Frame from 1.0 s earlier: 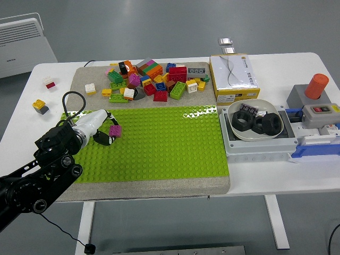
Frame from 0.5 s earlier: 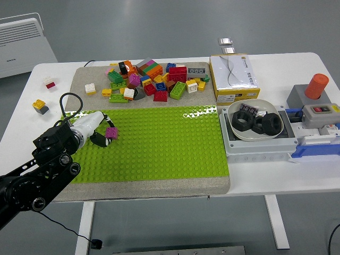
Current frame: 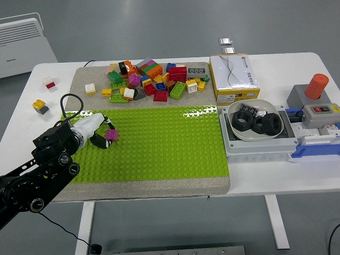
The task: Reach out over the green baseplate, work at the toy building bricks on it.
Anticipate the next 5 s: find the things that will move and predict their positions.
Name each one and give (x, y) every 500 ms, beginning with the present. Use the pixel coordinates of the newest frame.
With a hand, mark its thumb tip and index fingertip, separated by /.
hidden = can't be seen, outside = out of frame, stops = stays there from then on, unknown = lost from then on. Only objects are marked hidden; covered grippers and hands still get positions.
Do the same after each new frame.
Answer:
white and black robot hand: (110, 142)/(114, 130) (113, 141)/(116, 130) (114, 141)/(117, 129) (114, 141)/(117, 129) (114, 141)/(117, 128) (115, 138)/(118, 124) (119, 133)/(117, 119) (123, 132)/(115, 120) (126, 131)/(114, 127) (127, 130)/(115, 129) (127, 132)/(115, 130)

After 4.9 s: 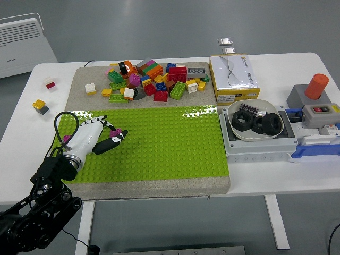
white and black robot hand: (127, 131)/(115, 130) (127, 133)/(116, 131) (127, 133)/(115, 132) (126, 135)/(115, 133) (110, 113)/(101, 113) (57, 137)/(55, 117) (47, 147)/(52, 127) (52, 147)/(56, 127) (63, 136)/(66, 115) (63, 118)/(65, 96) (60, 113)/(61, 90)

